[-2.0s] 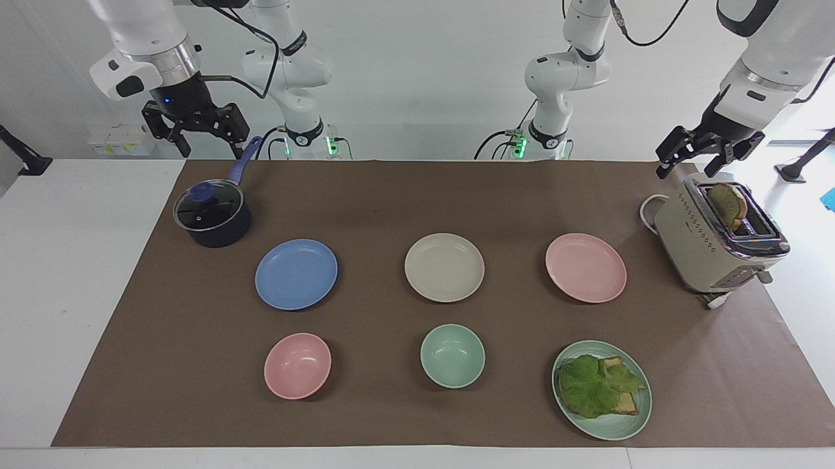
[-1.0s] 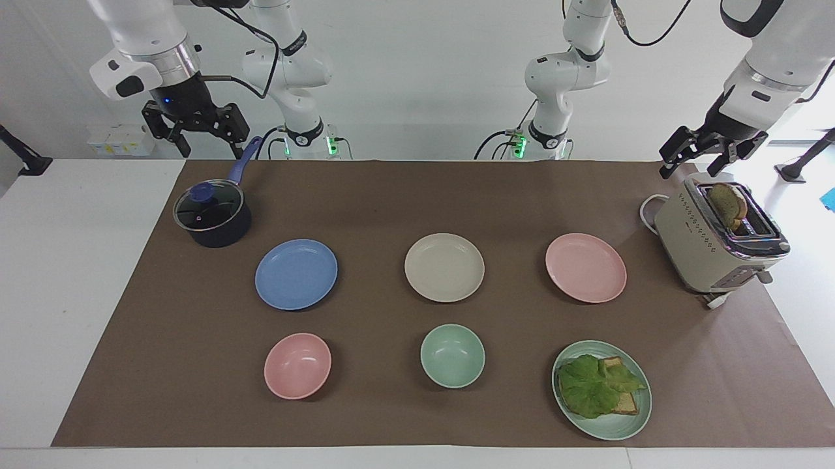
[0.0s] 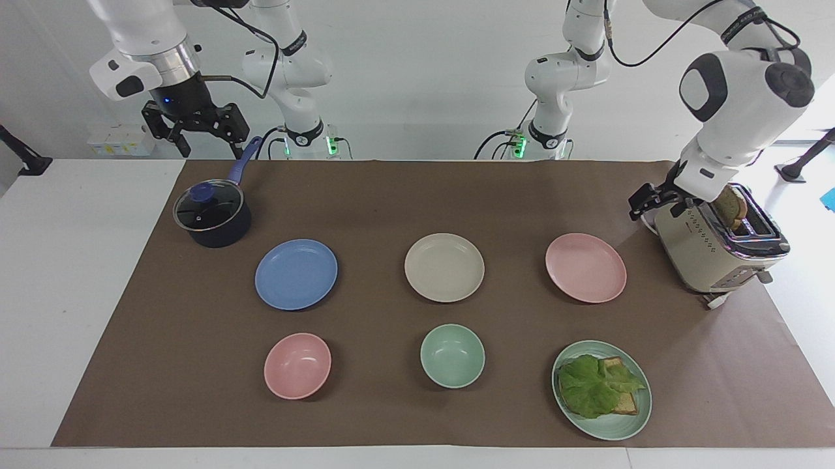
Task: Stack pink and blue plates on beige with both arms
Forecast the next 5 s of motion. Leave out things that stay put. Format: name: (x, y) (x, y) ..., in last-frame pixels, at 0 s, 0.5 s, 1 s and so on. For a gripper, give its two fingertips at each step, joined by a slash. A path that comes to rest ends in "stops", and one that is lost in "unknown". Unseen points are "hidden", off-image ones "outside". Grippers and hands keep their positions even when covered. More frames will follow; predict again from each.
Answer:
pink plate: (586, 267) (586, 267) (586, 267) (586, 267) (586, 267) (585, 267) (586, 256) (540, 248) (475, 248) (451, 257) (445, 263)
robot's left gripper: (634, 219)/(672, 215) (610, 248)/(642, 244) (602, 250)/(632, 245) (604, 255)/(630, 243) (605, 256)/(622, 248) (613, 253)/(614, 252) (618, 237)/(619, 236) (578, 232)/(580, 232) (510, 236)/(512, 236) (487, 249)/(488, 249) (475, 253)/(488, 252)

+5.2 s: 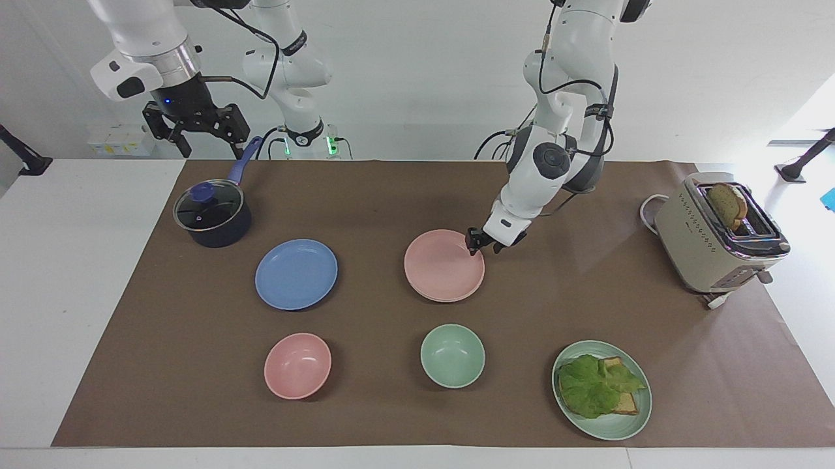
blue plate: (296, 274) (296, 274) (296, 274) (296, 274) (296, 274) (297, 274) (301, 278) (324, 271) (381, 252) (429, 252) (444, 260)
robot's left gripper: (474, 254)/(495, 252) (534, 263)/(566, 255) (625, 228)/(664, 222) (651, 194)/(695, 189) (650, 189)/(695, 184) (650, 189)/(695, 184) (647, 189)/(692, 185) (653, 189)/(698, 184) (661, 189)/(705, 183) stops
robot's right gripper: (189, 154)/(238, 155) (187, 158)/(236, 160) (189, 188)/(235, 190) (216, 247)/(257, 248) (237, 283)/(273, 284) (253, 284)/(273, 283) (264, 283)/(266, 283) (274, 274)/(276, 274) (338, 254)/(340, 254) (396, 248)/(398, 248) (403, 260)/(405, 260)

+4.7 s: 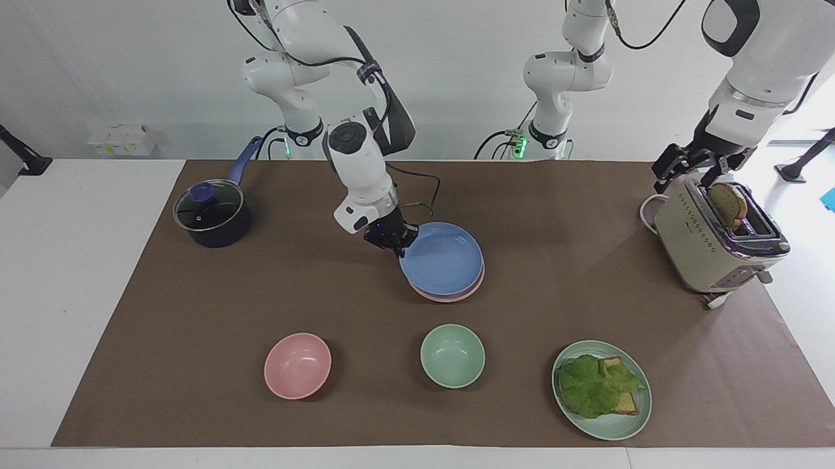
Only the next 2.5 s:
robot's right gripper: (400, 255)/(402, 255) (407, 259)/(409, 259) (407, 259)/(410, 259) (390, 257)/(420, 256) (309, 246)/(347, 250) (219, 198)/(260, 205)

